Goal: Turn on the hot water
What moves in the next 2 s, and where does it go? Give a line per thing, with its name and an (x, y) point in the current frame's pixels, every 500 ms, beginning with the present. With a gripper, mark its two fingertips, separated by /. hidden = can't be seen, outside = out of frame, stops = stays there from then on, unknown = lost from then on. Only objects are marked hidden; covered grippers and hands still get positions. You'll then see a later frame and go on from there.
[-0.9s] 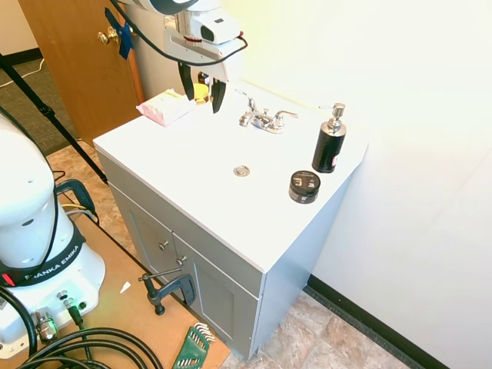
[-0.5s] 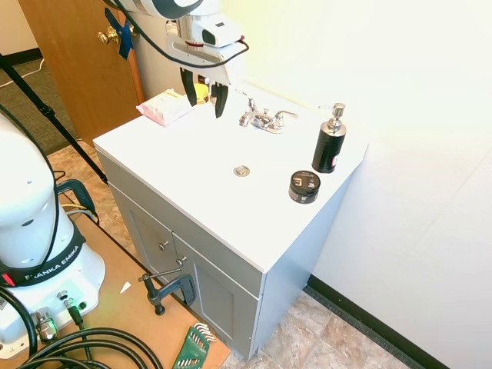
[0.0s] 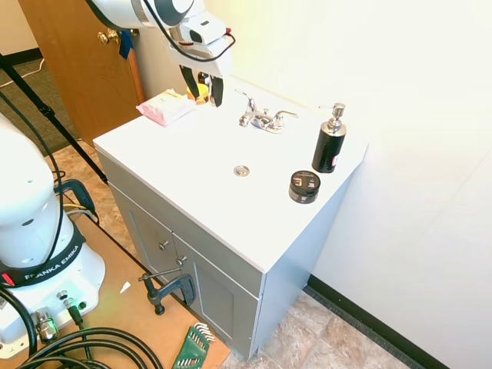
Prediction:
gripper: (219, 101)/(199, 92) (231, 79)/(213, 71) (236, 81)/(218, 74) (245, 87)/(228, 80) (249, 91)/(233, 82)

